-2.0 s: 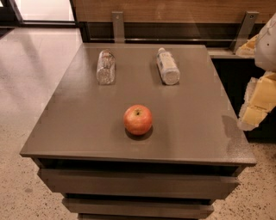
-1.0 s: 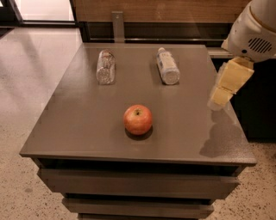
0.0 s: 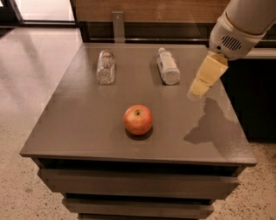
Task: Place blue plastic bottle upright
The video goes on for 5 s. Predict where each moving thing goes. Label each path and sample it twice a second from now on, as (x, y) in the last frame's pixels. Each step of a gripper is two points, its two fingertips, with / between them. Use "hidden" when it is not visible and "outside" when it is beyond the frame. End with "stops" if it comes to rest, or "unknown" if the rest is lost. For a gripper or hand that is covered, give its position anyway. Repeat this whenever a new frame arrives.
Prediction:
robot gripper: (193, 97)/(210, 52) (178, 86)/(206, 49) (163, 76)/(202, 47) (151, 68)/(198, 46) (146, 66)/(193, 48) (140, 63)/(188, 50) (136, 63)/(183, 52) (137, 64)/(183, 56) (138, 66)/(184, 58) (140, 67)/(183, 60) (144, 69)/(181, 61)

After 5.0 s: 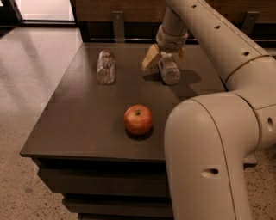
blue-labelled plastic bottle: (168, 67) (163, 67) (162, 63) (161, 56) (161, 45) (160, 38) (158, 36) (158, 36) (159, 36) (160, 38) (161, 40)
robot gripper: (144, 69)/(181, 61) (153, 71)/(173, 66) (152, 66)/(171, 61) (151, 58)/(170, 53) (152, 48)/(169, 43) (151, 43)/(166, 37) (150, 41)/(164, 34) (150, 42)/(164, 34) (154, 44)/(164, 34) (157, 48)/(165, 35) (159, 51)/(166, 37)

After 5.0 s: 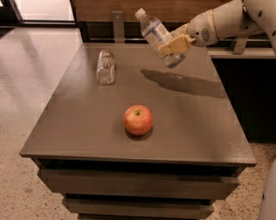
blue-labelled plastic bottle: (161, 40) (160, 41) (160, 42) (161, 43) (163, 43) (166, 46) (169, 48) (172, 50) (174, 52) (176, 54) (177, 55)
robot gripper: (159, 51)/(166, 37) (159, 53)/(165, 38) (160, 55)/(166, 38) (162, 57)/(167, 38) (166, 58)/(169, 38) (168, 62)/(172, 41) (170, 65)/(174, 44) (173, 67)/(177, 47) (175, 69)/(179, 49) (176, 70)/(181, 50) (177, 72)/(182, 52)

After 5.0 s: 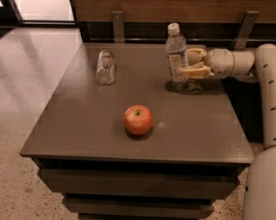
blue-labelled plastic bottle: (177, 55) (179, 58) (180, 59) (181, 59) (182, 60) (174, 70) (150, 96) (146, 99) (146, 102) stops
robot gripper: (177, 72)/(182, 52) (179, 74)/(184, 53) (181, 75)/(185, 55) (181, 75)/(186, 56) (181, 76)/(186, 57) (183, 81)/(186, 55) (191, 94)/(187, 48) (191, 93)/(187, 47) (191, 91)/(187, 44) (190, 90)/(184, 44) (188, 90)/(182, 43)

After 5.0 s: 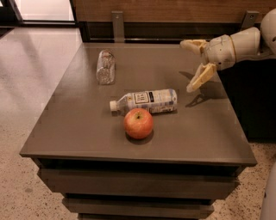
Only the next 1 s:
robot gripper: (188, 90)/(182, 43) (185, 93)/(177, 48) (185, 97)/(173, 52)

